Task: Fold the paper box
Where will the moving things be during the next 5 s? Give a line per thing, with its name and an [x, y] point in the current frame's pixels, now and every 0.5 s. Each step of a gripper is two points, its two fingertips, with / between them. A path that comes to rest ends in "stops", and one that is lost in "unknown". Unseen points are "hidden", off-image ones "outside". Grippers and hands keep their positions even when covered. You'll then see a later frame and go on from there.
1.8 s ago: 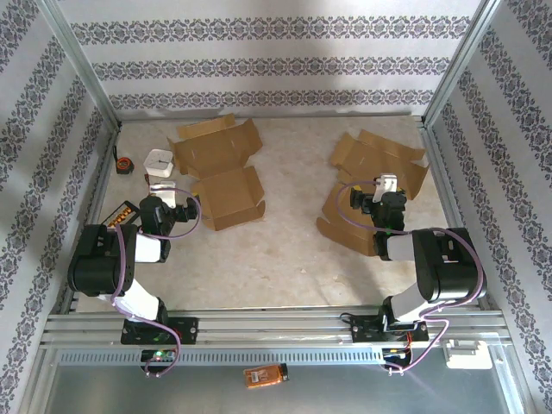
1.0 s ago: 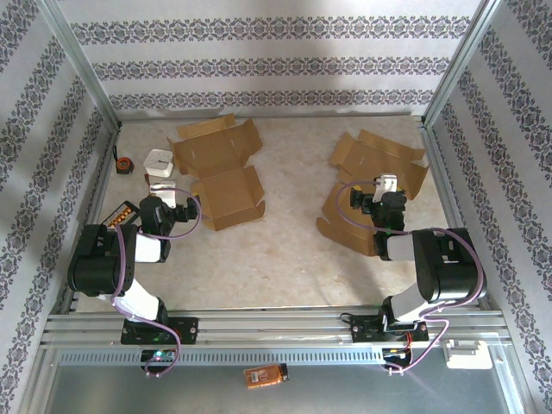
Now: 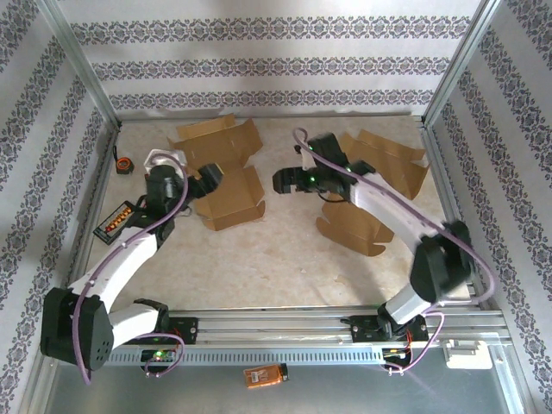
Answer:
brown cardboard box blank: [220, 171] [219, 172] [223, 178] [249, 203] [265, 219] [268, 217] [267, 207] [270, 200] [273, 200] [278, 191] [281, 185]
robot's left gripper: [197, 178]/[217, 168] [198, 214]/[221, 202] [180, 219]/[206, 202] [181, 212]/[205, 193] [201, 216]/[216, 205] [217, 202]/[217, 202] [219, 179]/[219, 179] [226, 172]/[226, 172] [228, 172]/[228, 172] [204, 164]/[226, 165] [227, 162]/[236, 153]
robot's right gripper: [277, 183]/[303, 182] [246, 175]/[266, 172] [258, 188]/[258, 188] [297, 215]/[297, 215] [301, 235]/[301, 235] [304, 233]/[305, 233] [305, 187]/[331, 179] [293, 172]/[304, 142] [289, 152]/[291, 145] [291, 142]/[292, 139] [285, 134]/[285, 134]

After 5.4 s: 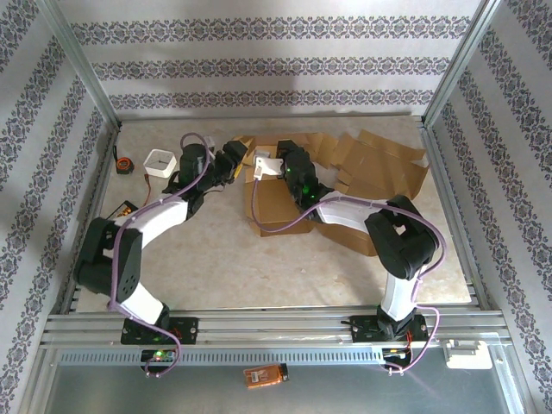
brown cardboard box blank: [284, 179] [285, 187] [286, 196] [287, 202] [287, 202] [285, 202] stops
robot's left gripper: [241, 162]/[248, 148] [252, 152]/[253, 139] [253, 145]/[253, 144] [260, 151]/[260, 150] [262, 151]/[262, 150] [259, 160]/[261, 152] [239, 140]/[244, 137] [259, 166]/[262, 165] [271, 164]/[273, 163] [265, 166]/[270, 165] [262, 176]/[268, 178]
robot's right gripper: [282, 143]/[282, 142] [280, 147]/[280, 146] [275, 170]/[278, 157] [288, 143]/[312, 125] [294, 158]/[312, 158] [292, 165]/[304, 166] stops

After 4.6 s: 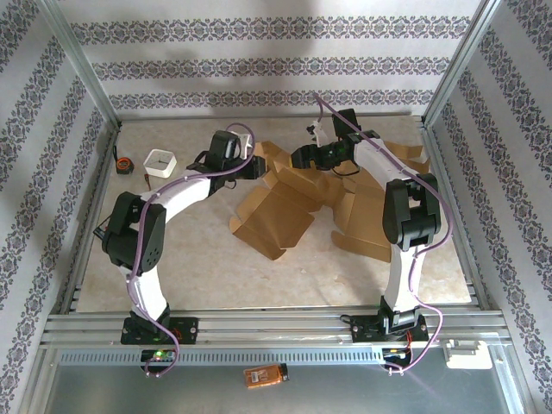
robot's left gripper: [259, 165]/[265, 166] [263, 179]/[270, 181] [263, 178]/[272, 181] [260, 180]/[268, 182] [273, 180]/[278, 181] [279, 188]/[284, 189] [255, 172]/[265, 175] [247, 148]/[259, 156] [261, 161]/[263, 163] stops
robot's right gripper: [290, 165]/[303, 166] [290, 165]/[303, 166] [290, 165]/[302, 166] [290, 165]/[302, 166] [290, 165]/[302, 167] [289, 166]/[301, 167] [289, 166]/[302, 167] [289, 166]/[302, 167] [288, 166]/[302, 167] [286, 170]/[303, 171] [288, 176]/[300, 174]

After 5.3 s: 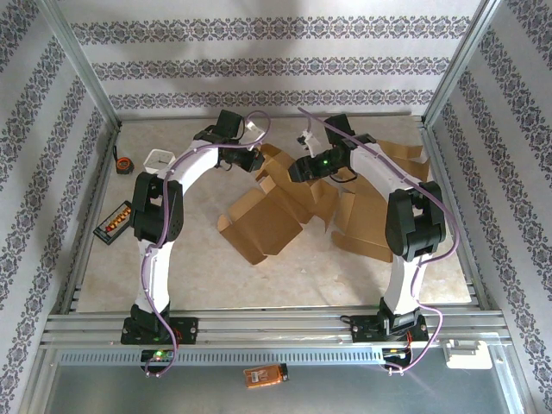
brown cardboard box blank: [278, 202] [280, 206] [282, 210] [284, 213] stops
robot's left gripper: [262, 163]/[263, 164] [263, 162]/[265, 162] [262, 181]/[265, 181] [257, 190]/[267, 189] [235, 168]/[246, 174] [247, 164]/[254, 175] [261, 176]/[265, 185] [270, 190]/[273, 196] [271, 179]/[276, 186] [274, 178]/[279, 184] [280, 178]/[282, 181]
robot's right gripper: [289, 177]/[300, 175] [291, 174]/[304, 169] [293, 182]/[304, 175] [294, 187]/[304, 177] stops

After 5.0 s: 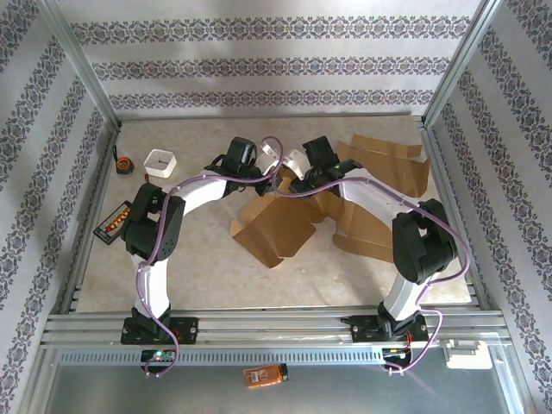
brown cardboard box blank: [285, 213] [286, 210] [282, 215] [271, 226] [269, 228] [268, 226] stops
robot's left gripper: [280, 178]/[282, 181] [284, 172]/[288, 176] [287, 173]/[288, 174] [253, 193]/[257, 194] [261, 194]/[262, 194] [245, 195]/[246, 195] [237, 199]/[255, 203] [233, 174]/[254, 173] [229, 187]/[248, 177] [229, 196]/[242, 186] [224, 195]/[237, 183]
robot's right gripper: [293, 188]/[302, 177] [295, 186]/[305, 176] [293, 186]/[305, 175] [288, 177]/[312, 165] [303, 185]/[329, 178] [308, 184]/[329, 190] [310, 196]/[331, 204] [293, 190]/[311, 199] [276, 187]/[291, 197] [272, 181]/[283, 188] [290, 178]/[304, 186]

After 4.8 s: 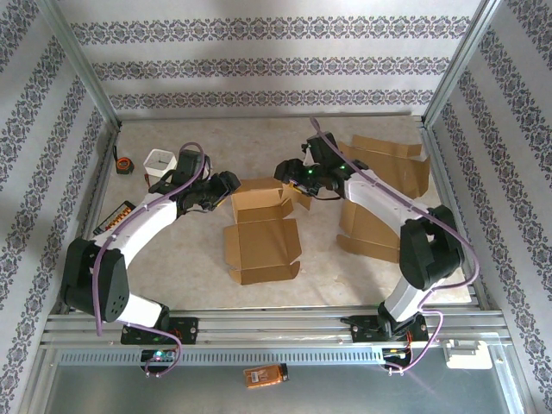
robot's left gripper: [226, 197]/[238, 186] [225, 195]/[238, 183] [234, 195]/[245, 185] [236, 194]/[246, 184] [236, 193]/[247, 184] [237, 193]/[247, 185] [236, 193]/[247, 184] [236, 194]/[247, 185] [236, 193]/[247, 184] [212, 181]/[227, 174] [284, 233]/[284, 233]
robot's right gripper: [277, 177]/[290, 185] [292, 208]/[306, 215] [287, 207]/[299, 212] [277, 207]/[285, 209] [281, 206]/[294, 209] [313, 198]/[332, 200] [305, 207]/[313, 206] [309, 196]/[323, 193] [298, 200]/[300, 200] [305, 197]/[308, 197] [305, 197]/[308, 197]

